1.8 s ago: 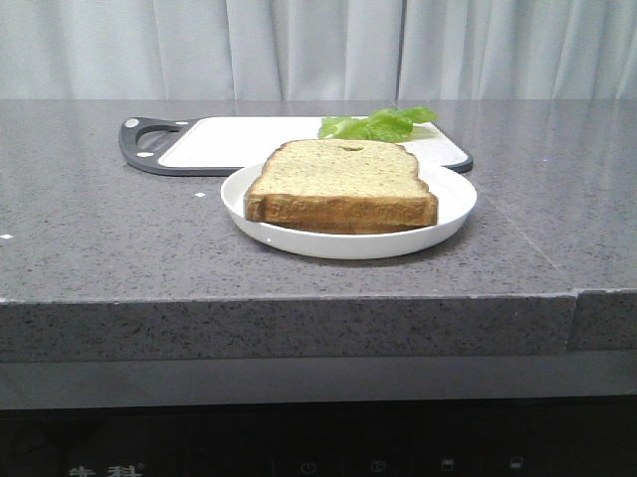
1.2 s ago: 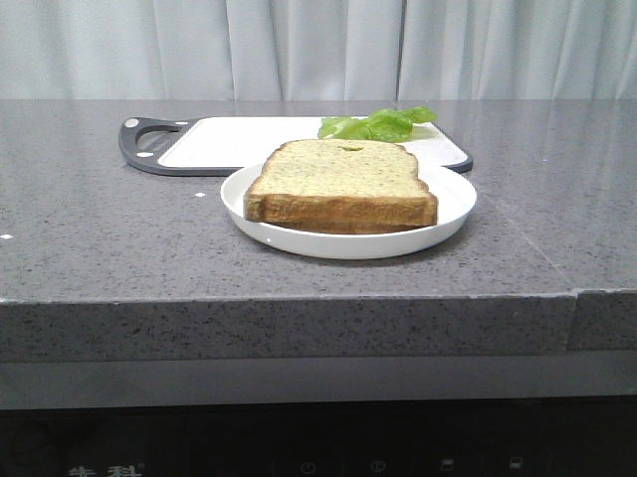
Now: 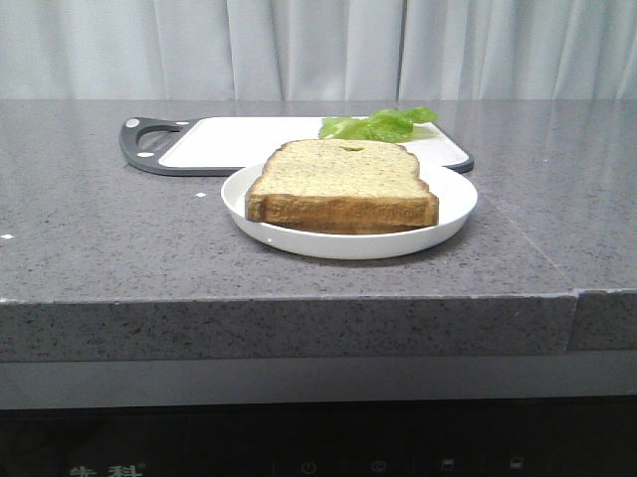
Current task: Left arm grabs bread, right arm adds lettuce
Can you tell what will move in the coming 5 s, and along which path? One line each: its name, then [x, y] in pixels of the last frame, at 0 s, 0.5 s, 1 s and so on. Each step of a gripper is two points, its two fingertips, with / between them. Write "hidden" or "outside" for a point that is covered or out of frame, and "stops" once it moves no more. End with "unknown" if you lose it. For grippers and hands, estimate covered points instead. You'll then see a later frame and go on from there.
slice of bread: [341, 184] [341, 184] [341, 184] [341, 184] [341, 184] [347, 183] [344, 156] [263, 94] [139, 28] [98, 16] [99, 18]
left gripper: outside outside outside [182, 114]/[298, 95] [221, 153]/[329, 140] [273, 178]/[334, 168] [290, 136]/[316, 125] outside outside outside outside
right gripper: outside outside outside outside outside outside outside outside outside [483, 105]/[470, 90] [422, 120]/[411, 107]

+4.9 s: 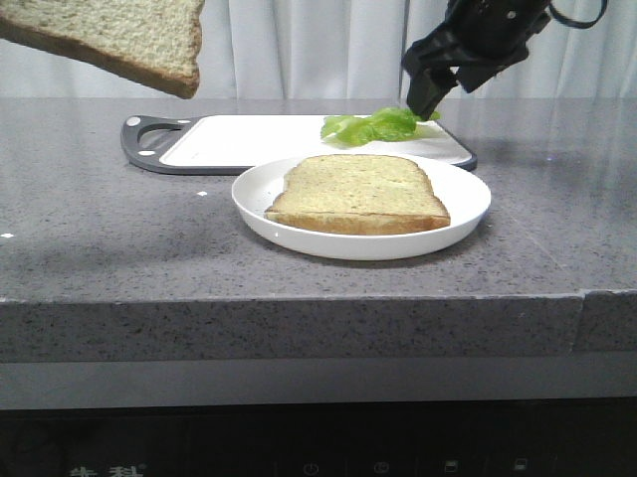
slice of bread: [99, 18] [99, 18] [99, 18] [99, 18] [99, 18] [99, 18] [99, 18] [101, 18] [124, 18] [261, 20] [351, 63]
green lettuce leaf: [378, 126] [381, 123] [383, 120] [368, 88] [353, 91] [342, 145] [343, 160] stops
left gripper: outside outside outside outside outside outside outside outside outside [271, 12]/[283, 0] [289, 58]/[302, 43]
right gripper: [422, 120]/[411, 107] [418, 120]/[409, 107] [414, 119]/[406, 107] [410, 96]/[399, 78] [404, 102]/[391, 81] [394, 154]/[379, 132] [388, 165]/[372, 143] [376, 150]/[360, 127] outside outside outside

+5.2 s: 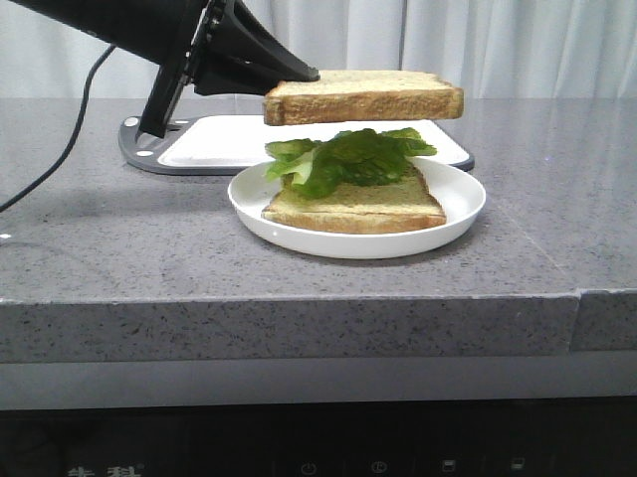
slice of bread: [362, 97] [365, 123] [367, 148] stops
left gripper: [304, 94]/[317, 77] [280, 99]/[306, 66] [258, 104]/[295, 57] outside outside outside outside outside outside outside outside

